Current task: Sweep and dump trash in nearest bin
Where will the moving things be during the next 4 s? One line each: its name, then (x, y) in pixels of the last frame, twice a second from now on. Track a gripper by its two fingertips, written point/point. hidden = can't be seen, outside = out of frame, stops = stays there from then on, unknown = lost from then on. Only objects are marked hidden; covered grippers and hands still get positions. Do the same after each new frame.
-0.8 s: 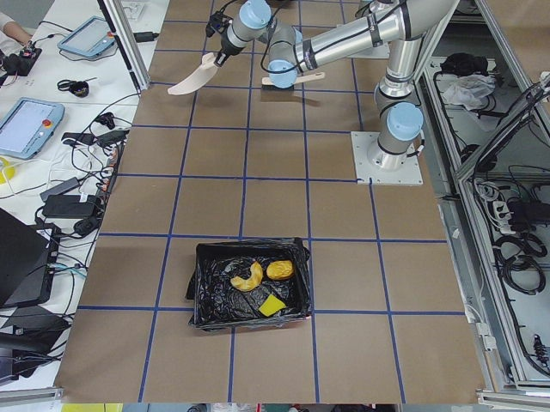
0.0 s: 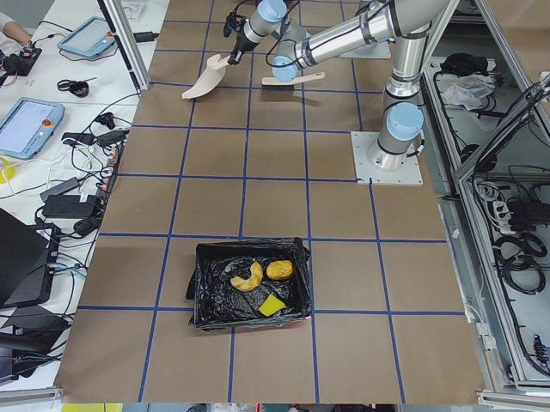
beige plastic dustpan: (208, 77) (211, 77) (213, 77) (215, 78) (217, 80) stops
robot's left gripper: (229, 63)/(232, 57) (233, 64)/(234, 58) (239, 62)/(241, 56) (246, 65)/(247, 56) (255, 62)/(256, 45) (253, 60)/(259, 43) (255, 72)/(260, 55) (257, 79)/(259, 62) (258, 78)/(260, 59)

